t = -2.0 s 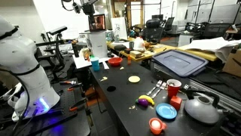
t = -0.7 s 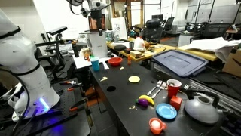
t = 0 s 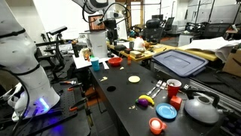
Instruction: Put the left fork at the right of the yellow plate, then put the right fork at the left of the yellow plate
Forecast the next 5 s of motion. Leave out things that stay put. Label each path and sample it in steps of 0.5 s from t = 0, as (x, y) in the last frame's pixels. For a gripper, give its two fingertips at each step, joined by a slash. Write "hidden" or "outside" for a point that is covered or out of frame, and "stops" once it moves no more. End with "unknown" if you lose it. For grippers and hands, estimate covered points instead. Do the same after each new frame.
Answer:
silver fork: (155, 88) (155, 88) (155, 88) (155, 88) (155, 88) (155, 88) (155, 88) (155, 88) (154, 87) (153, 84) (150, 76)
gripper: (115, 45)/(111, 44) (125, 52)/(119, 51) (136, 58)/(128, 57) (143, 64)/(135, 63) (152, 73)/(142, 70) (156, 77)/(146, 73) (155, 83)/(146, 79) (157, 89)/(148, 84) (154, 89)/(150, 87) (153, 84)/(152, 83) (151, 76)/(150, 76)

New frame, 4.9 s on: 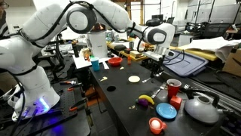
silver fork: (153, 77) (144, 75) (141, 77) (139, 79) (137, 81) stops
gripper: (152, 78)/(152, 77) (143, 75)/(143, 75) (136, 79)/(135, 78) (136, 82)/(135, 81) (136, 82)/(136, 81) (142, 80)/(138, 77) (148, 76)/(141, 71) (151, 80)/(143, 75) (156, 80)/(147, 75) (160, 84)/(151, 78) (162, 90)/(152, 84)

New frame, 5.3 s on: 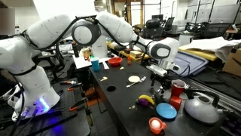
silver fork: (159, 90) (158, 90) (157, 90) (153, 79) (148, 68) (139, 65) (132, 68) (127, 71) (126, 72) (127, 73) (129, 73)
gripper: (162, 93)/(153, 86) (160, 93)/(155, 88) (158, 90)/(157, 89) (157, 81)/(156, 80) (151, 68)/(150, 68) (138, 64)/(138, 63) (131, 68)/(130, 68) (127, 71)/(126, 71) (126, 72)/(125, 72) (127, 74)/(126, 73) (130, 73)/(129, 73)

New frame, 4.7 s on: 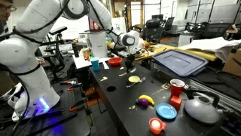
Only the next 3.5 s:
gripper: (128, 73)/(128, 73) (130, 75)/(130, 75) (130, 76)/(130, 76) (132, 75)/(129, 72) (132, 61)/(127, 59) (127, 52)/(122, 50) (115, 46)/(111, 45) (108, 42)/(106, 42)

